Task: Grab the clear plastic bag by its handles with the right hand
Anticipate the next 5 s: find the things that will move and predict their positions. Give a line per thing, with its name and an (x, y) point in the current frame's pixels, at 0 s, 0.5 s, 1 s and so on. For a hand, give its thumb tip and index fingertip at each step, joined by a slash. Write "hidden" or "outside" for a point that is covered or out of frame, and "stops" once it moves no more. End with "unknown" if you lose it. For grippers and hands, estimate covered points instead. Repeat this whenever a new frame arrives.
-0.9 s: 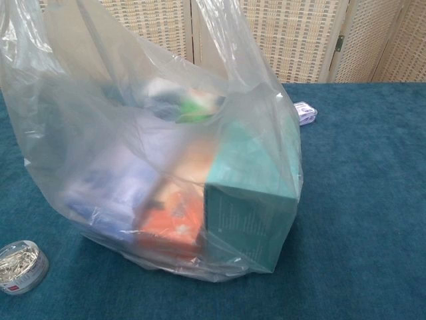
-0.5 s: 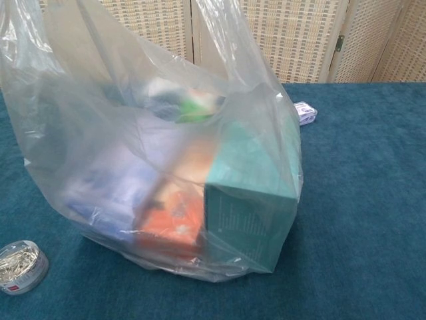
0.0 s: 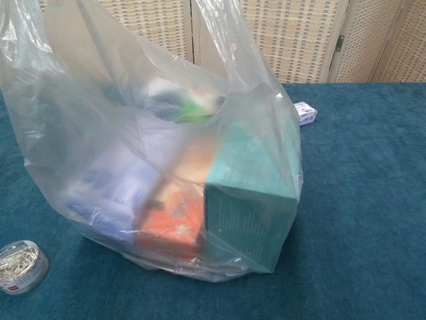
clear plastic bag with boxes and packages: (163, 147) (163, 147) (163, 147) (163, 147) (164, 146) (168, 141) (168, 139) (167, 139) (164, 139) (160, 139) (157, 139)
right black robot hand: outside outside outside outside outside (425, 200)/(372, 78) (389, 176)/(303, 30) (296, 108)/(211, 0) (195, 90)/(149, 0) (154, 83)/(120, 0) (121, 68)/(94, 0)

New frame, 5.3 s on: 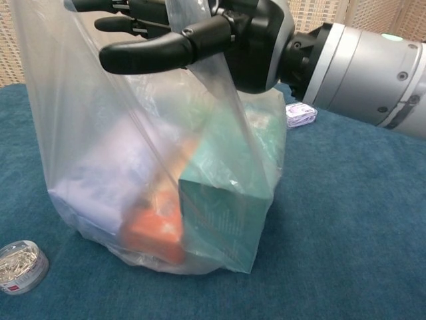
clear plastic bag with boxes and packages: (155, 139) (152, 142) (156, 145) (159, 149) (160, 151) (160, 151) (160, 152) (159, 151) (159, 149) (161, 146) (163, 135)
right black robot hand: (102, 59)/(79, 0) (93, 47)/(73, 0) (79, 45)/(57, 0) (72, 50)/(42, 0) (69, 48)/(42, 0) (52, 39)/(31, 3) (52, 33)/(40, 1) (74, 14)/(61, 0) (98, 0)/(85, 0) (115, 0)/(106, 0) (123, 0)/(116, 0)

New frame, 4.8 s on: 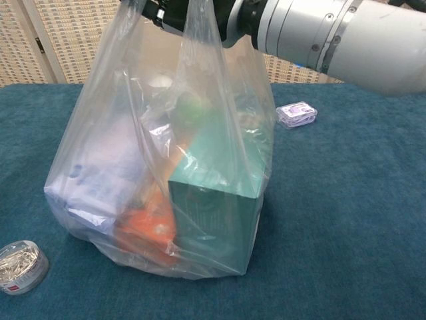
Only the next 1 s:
clear plastic bag with boxes and packages: (162, 144) (165, 122) (152, 90)

